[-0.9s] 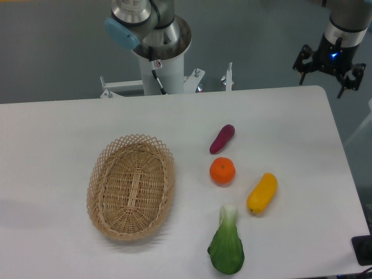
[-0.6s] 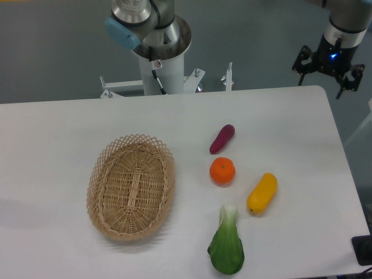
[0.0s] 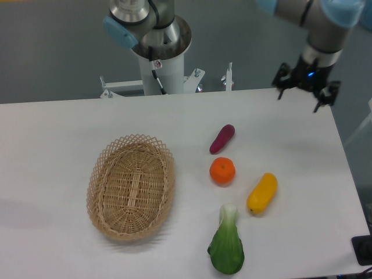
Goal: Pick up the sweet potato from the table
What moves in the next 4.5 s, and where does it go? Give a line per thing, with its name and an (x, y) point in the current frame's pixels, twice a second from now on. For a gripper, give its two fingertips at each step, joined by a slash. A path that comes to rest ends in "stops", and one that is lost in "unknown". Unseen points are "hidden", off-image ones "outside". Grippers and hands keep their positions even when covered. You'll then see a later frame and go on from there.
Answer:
purple sweet potato: (222, 139) (222, 139) (222, 139) (222, 139) (222, 139) (222, 139) (222, 138) (240, 137) (282, 126) (309, 124)
gripper: (314, 108)/(282, 96) (261, 128)/(234, 115) (241, 140)/(218, 123) (239, 139)/(217, 122) (235, 144)/(214, 126) (230, 141)/(216, 129) (228, 139)/(220, 133) (245, 138)/(236, 133) (285, 124)/(278, 122) (321, 120)/(312, 119)

